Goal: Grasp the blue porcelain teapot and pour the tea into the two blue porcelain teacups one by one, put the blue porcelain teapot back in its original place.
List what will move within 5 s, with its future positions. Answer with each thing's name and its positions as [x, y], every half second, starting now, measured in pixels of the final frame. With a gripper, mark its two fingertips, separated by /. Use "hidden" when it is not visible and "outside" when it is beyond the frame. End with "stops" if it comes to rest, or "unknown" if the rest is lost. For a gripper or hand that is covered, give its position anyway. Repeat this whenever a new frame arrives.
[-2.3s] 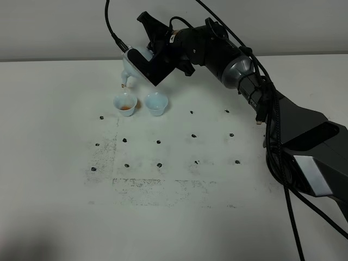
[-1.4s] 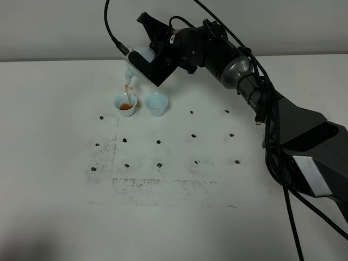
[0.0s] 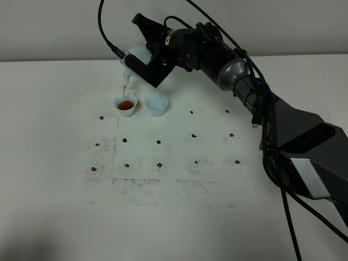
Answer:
pale blue porcelain teapot: [139, 61] [138, 61] [138, 61] [138, 61] [136, 59] [133, 56] [131, 46] [130, 41] [91, 73] [95, 100] [100, 127]
black robot gripper: [152, 54]/[148, 50] [152, 53]/[148, 50] [152, 53]/[148, 49] [152, 53]/[148, 49] [151, 53]/[148, 49] [151, 54]/[149, 49] [151, 47]/[151, 41] [147, 50]/[150, 44] [107, 84]/[111, 79] [110, 111]/[114, 107] [113, 138]/[117, 134]

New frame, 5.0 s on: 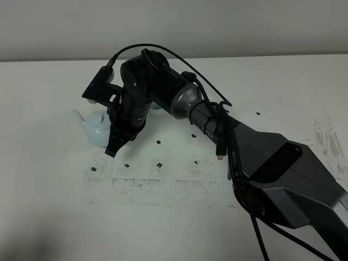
pale blue porcelain teapot: [100, 129] [93, 100] [134, 57] [153, 56] [171, 55] [175, 67] [187, 71] [176, 56] [175, 61] [174, 64] [172, 64]
black robot gripper: [113, 140]/[117, 136] [108, 111]/[112, 107] [151, 67]/[154, 63] [171, 61]/[173, 56] [191, 55]/[191, 49] [194, 65]/[194, 60] [206, 66]/[205, 61] [196, 52]/[194, 47] [194, 55]/[192, 49] [191, 57]/[189, 52] [188, 56]/[186, 51]

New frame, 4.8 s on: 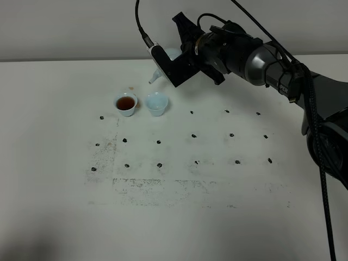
pale blue porcelain teapot: [171, 63] [172, 67] [172, 70] [169, 70] [167, 68] stops
black robot gripper: [188, 55]/[185, 51] [189, 58]/[186, 53] [187, 60]/[184, 56] [183, 60]/[179, 56] [181, 58]/[177, 54] [181, 58]/[177, 54] stops

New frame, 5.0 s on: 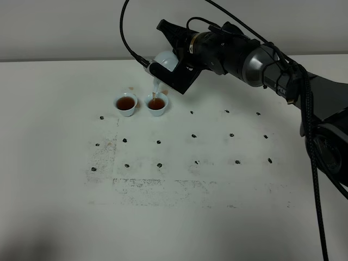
pale blue porcelain teapot: [166, 66] [166, 66] [166, 66] [164, 64] [168, 64] [179, 72] [190, 81] [190, 94] [190, 102] [191, 98] [197, 82]
black robot gripper: [179, 56]/[175, 53] [179, 56]/[175, 53] [179, 56]/[175, 53] [180, 56]/[176, 52] [185, 63]/[183, 58] [193, 80]/[195, 76] [201, 96]/[205, 93] [201, 110]/[205, 107] [200, 117]/[205, 114] [202, 114]/[206, 110] [209, 99]/[214, 95]

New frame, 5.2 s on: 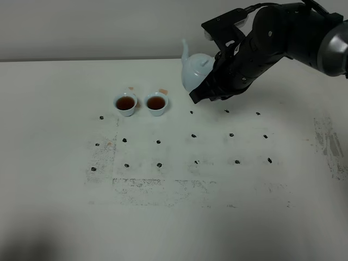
pale blue porcelain teapot: [200, 74] [223, 82] [224, 115] [204, 146] [199, 150] [200, 151] stops
black robot gripper: [213, 91]/[217, 88] [235, 102]/[240, 98] [235, 133]/[240, 130] [215, 164]/[219, 161] [210, 167]/[215, 164] [210, 168]/[215, 165] [210, 169]/[216, 165] [209, 170]/[217, 165] [207, 172]/[221, 164] [209, 173]/[227, 163] [211, 174]/[230, 163]

